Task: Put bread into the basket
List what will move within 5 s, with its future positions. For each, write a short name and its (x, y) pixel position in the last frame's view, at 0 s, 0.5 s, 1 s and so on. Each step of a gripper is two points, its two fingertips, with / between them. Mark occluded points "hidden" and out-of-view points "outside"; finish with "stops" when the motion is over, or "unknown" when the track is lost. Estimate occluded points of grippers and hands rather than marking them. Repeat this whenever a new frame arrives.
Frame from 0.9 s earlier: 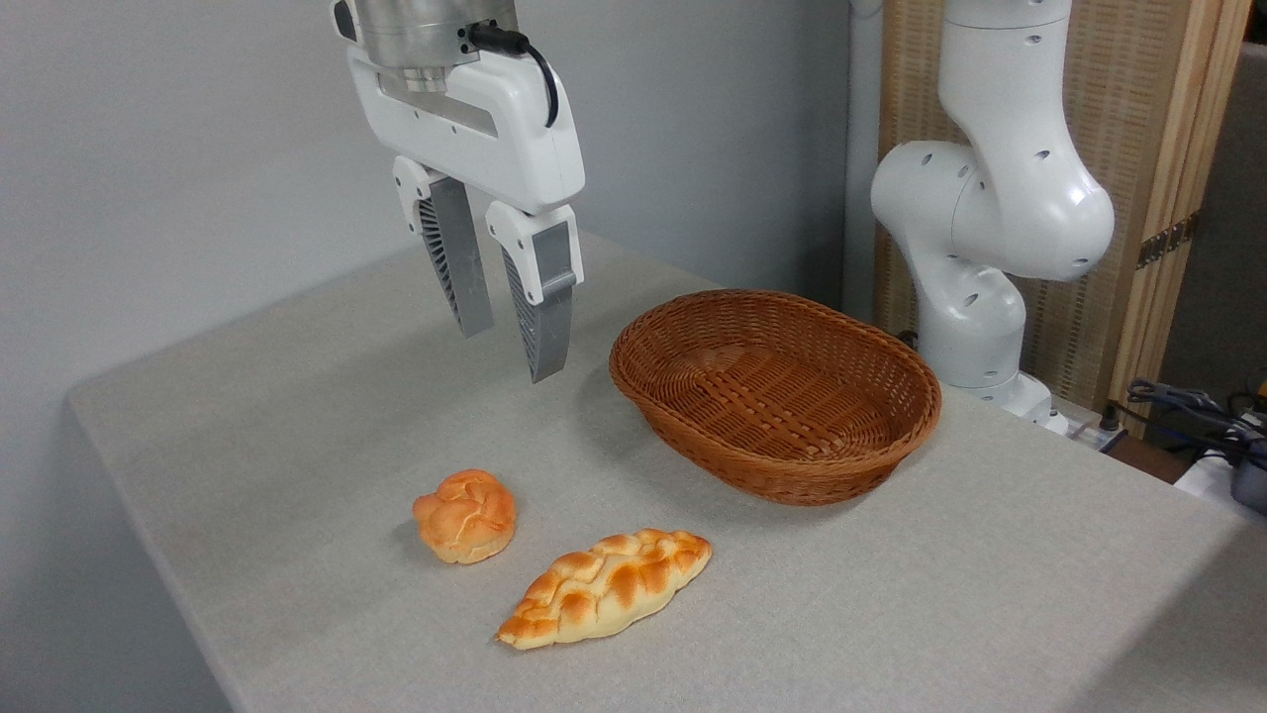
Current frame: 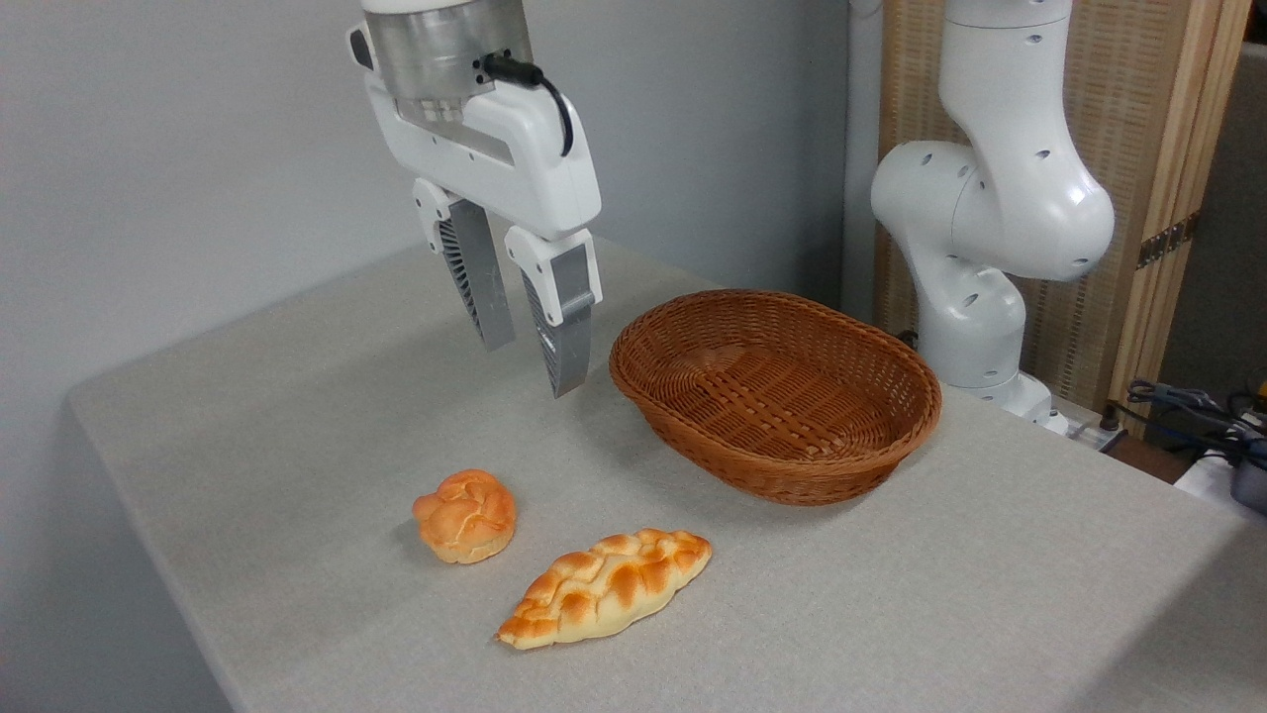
long braided bread: (604, 586) (604, 586) (604, 586) (604, 586) (604, 588) (605, 588) (608, 587) (629, 519) (723, 410) (803, 356) (798, 374)
robot gripper: (499, 345)/(568, 390) (541, 425)/(605, 472) (583, 505)/(642, 554) (590, 532)/(646, 580) (580, 547)/(638, 593) (589, 556)/(636, 596) (602, 567)/(632, 590) (627, 498)/(649, 513) (719, 387)/(740, 401) (796, 337)/(818, 349) (778, 347)/(810, 363)

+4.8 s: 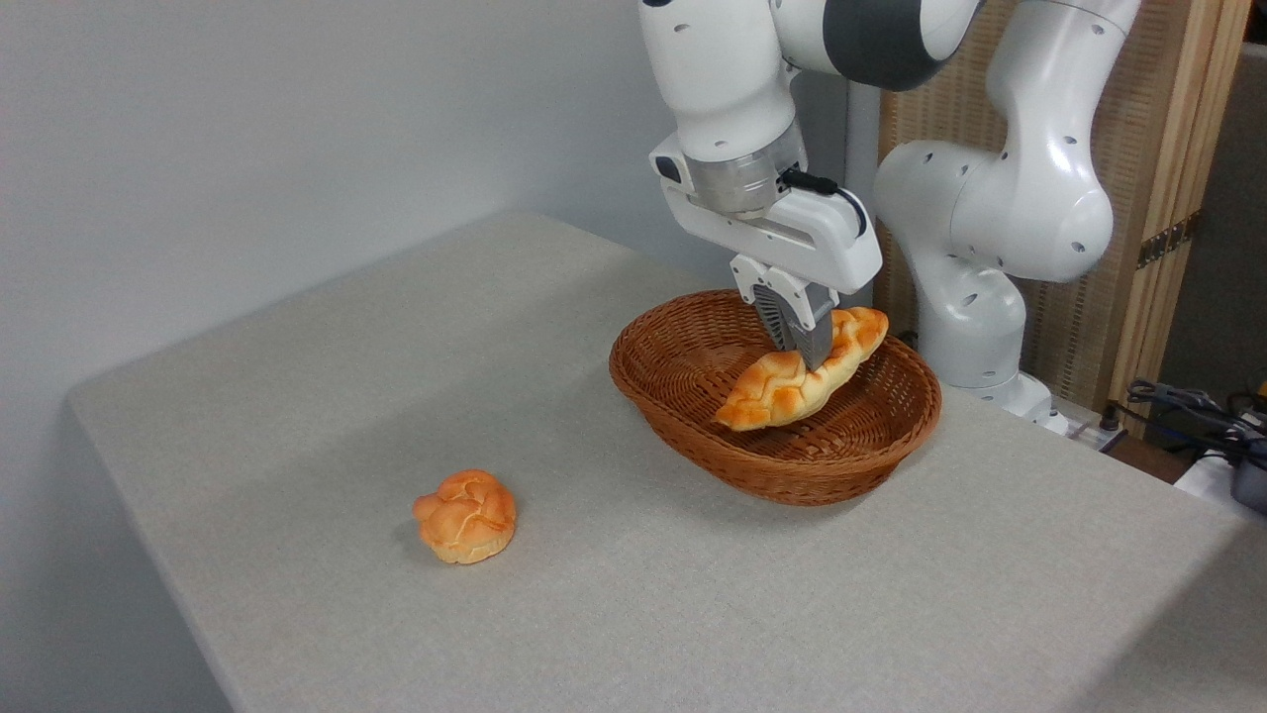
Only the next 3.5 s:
long braided bread: (802, 370) (793, 380) (784, 390) stops
robot gripper: (794, 353)/(816, 364) (755, 340)/(800, 361) (717, 327)/(785, 357) (631, 318)/(705, 356) (534, 310)/(609, 356) (493, 310)/(567, 359) (490, 315)/(561, 363) (488, 320)/(555, 368)

